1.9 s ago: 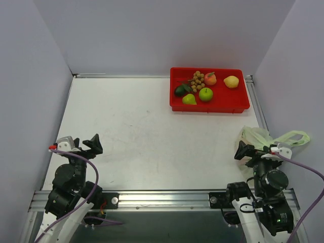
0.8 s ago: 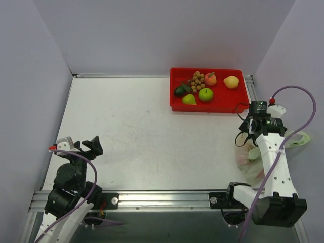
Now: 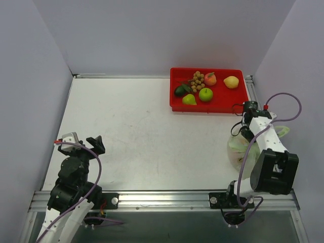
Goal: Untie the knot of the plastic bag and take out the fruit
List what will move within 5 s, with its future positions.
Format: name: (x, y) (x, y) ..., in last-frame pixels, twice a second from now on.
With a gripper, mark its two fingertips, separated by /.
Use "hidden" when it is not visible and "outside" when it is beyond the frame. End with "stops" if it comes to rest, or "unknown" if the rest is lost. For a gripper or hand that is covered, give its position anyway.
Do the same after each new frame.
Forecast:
light green plastic bag: (250, 153) (248, 153) (248, 153) (242, 151) (218, 144) (170, 135) (160, 135) (158, 138) (156, 142) stops
robot's left gripper: (81, 140)/(100, 135) (89, 138)/(107, 136) (93, 138)/(111, 137) (93, 138)/(111, 137) (93, 138)/(111, 137) (94, 138)/(112, 137) (108, 129)/(125, 130) (140, 132)/(155, 137) (141, 137)/(157, 136) (139, 146)/(152, 143) (149, 145)/(149, 145)
robot's right gripper: (250, 141)/(251, 142) (209, 130)/(210, 130) (220, 128)/(241, 131) (226, 136)/(229, 137) (195, 128)/(196, 128) (138, 144)/(149, 136) (155, 109)/(173, 105) (164, 133)/(175, 135) (160, 139)/(162, 139) (160, 139)/(161, 139) (161, 137)/(163, 137)

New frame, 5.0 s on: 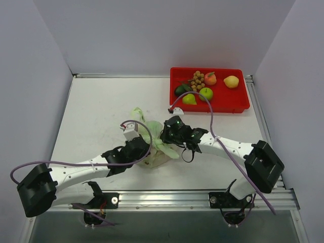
light green plastic bag: (155, 142) (156, 142) (157, 144) (157, 145) (156, 144) (155, 144) (153, 144) (152, 145) (152, 145) (151, 142) (142, 132)
robot's left gripper: (149, 146)/(149, 146) (125, 135)/(125, 135) (128, 137)/(128, 137) (129, 137)/(129, 137) (121, 136)/(121, 136) (117, 139)/(128, 136) (124, 118)/(140, 125) (128, 125)/(140, 136) (131, 126)/(140, 135) (131, 125)/(132, 125) (109, 99)/(109, 99)
robot's right gripper: (161, 137)/(162, 137) (188, 130)/(190, 131) (166, 136)/(178, 126) (161, 149)/(165, 140) (175, 131)/(176, 130) (175, 131)/(176, 130) (171, 131)/(172, 131) (170, 132)/(171, 131) (169, 134)/(170, 133) (169, 134)/(170, 133) (176, 120)/(178, 119)

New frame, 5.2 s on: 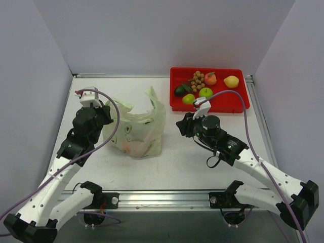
light green plastic bag: (136, 127) (133, 131) (131, 133) (136, 137) (144, 137) (155, 128) (156, 138) (158, 139) stops
red tomato-like fruit: hidden hidden hidden hidden (151, 135) hidden (172, 136) stops
dark purple grape bunch: hidden hidden hidden hidden (136, 135) (149, 121) (154, 135) (152, 136) hidden hidden hidden
robot's left gripper: (108, 107)/(108, 107) (104, 127)/(104, 127) (104, 133)/(104, 133) (106, 139)/(106, 139) (112, 142)/(112, 142) (120, 115)/(120, 115) (116, 146)/(121, 142) (106, 117)/(124, 123) (143, 112)/(156, 128) (150, 121)/(160, 136) (123, 126)/(136, 136)
robot's right gripper: (176, 123)/(181, 122) (149, 119)/(168, 110) (133, 113)/(154, 109) (164, 138)/(176, 138) (178, 133)/(179, 133) (188, 112)/(189, 112) (189, 143)/(190, 143) (189, 146)/(190, 146) (188, 145)/(189, 145) (189, 145)/(191, 145) (193, 143)/(194, 143)

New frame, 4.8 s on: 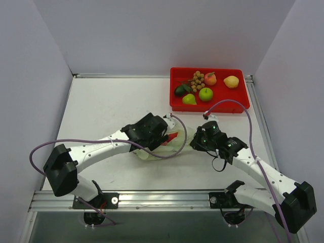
pink peach: hidden hidden hidden hidden hidden hidden (160, 149) (158, 150) (158, 151) (157, 145) (164, 114)
orange: hidden (142, 135) hidden hidden hidden hidden (146, 145) stops
robot's left gripper: (142, 126)/(152, 140) (117, 127)/(125, 129) (127, 136)/(127, 136) (129, 136)/(129, 136) stops
robot's right gripper: (190, 144)/(192, 144) (196, 143)/(197, 143) (192, 135)/(207, 135) (161, 130)/(171, 124) (148, 179)/(151, 170) (153, 161)/(158, 150) (175, 156)/(183, 150) (151, 149)/(162, 137) (154, 155)/(164, 142) (153, 151)/(161, 140) (150, 128)/(159, 117)

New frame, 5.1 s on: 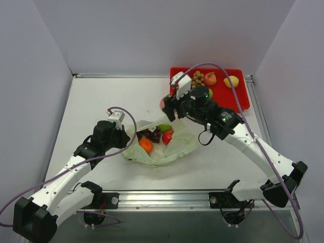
light green plastic bag: (160, 142) (160, 142) (160, 142) (160, 142) (156, 145) (151, 149) (148, 151) (149, 150) stops
pink peach: (167, 104) hidden (220, 98) (226, 99) (228, 99) (230, 100) (230, 100) (231, 100) (231, 101) (231, 101) hidden
orange: (145, 146) (145, 146) (145, 146) (145, 146) (144, 148) (143, 149) (142, 150) (148, 139) (154, 127) (164, 116) (189, 108)
red tomato-like fruit: (169, 138) (169, 138) (169, 138) (169, 138) (167, 140) (165, 142) stops
robot's left gripper: (129, 138)/(129, 138) (129, 138)/(129, 138) (129, 139)/(129, 139) (129, 138)/(129, 138) (128, 140)/(128, 140) (125, 146)/(125, 146) (122, 148)/(122, 148) stops
robot's right gripper: (163, 109)/(175, 100) (218, 87)/(230, 90) (213, 87)/(230, 92) (177, 93)/(194, 90) (144, 148)/(150, 143) (133, 164)/(138, 159) (137, 151)/(150, 144) (136, 154)/(149, 147) (140, 152)/(150, 143) (169, 108)/(181, 103) (210, 89)/(224, 93)

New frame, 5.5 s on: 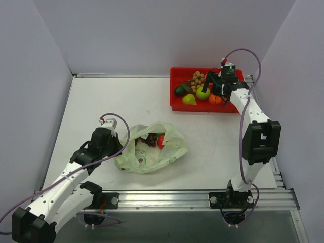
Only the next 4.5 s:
light green plastic bag: (150, 148) (150, 148) (151, 148) (150, 145) (151, 144) (152, 144) (155, 143) stops
red tomato-like fruit: (164, 142) (164, 142) hidden (163, 142) (163, 142) (156, 134) (176, 102) (207, 99) hidden (206, 101)
robot's right gripper: (202, 90)/(218, 94) (147, 127)/(161, 114) (152, 155)/(163, 141) (159, 147)/(170, 133) (160, 144)/(169, 133) (148, 147)/(156, 135) (173, 101)/(187, 95) (200, 90)/(216, 93) (194, 91)/(212, 93) (149, 132)/(163, 120)

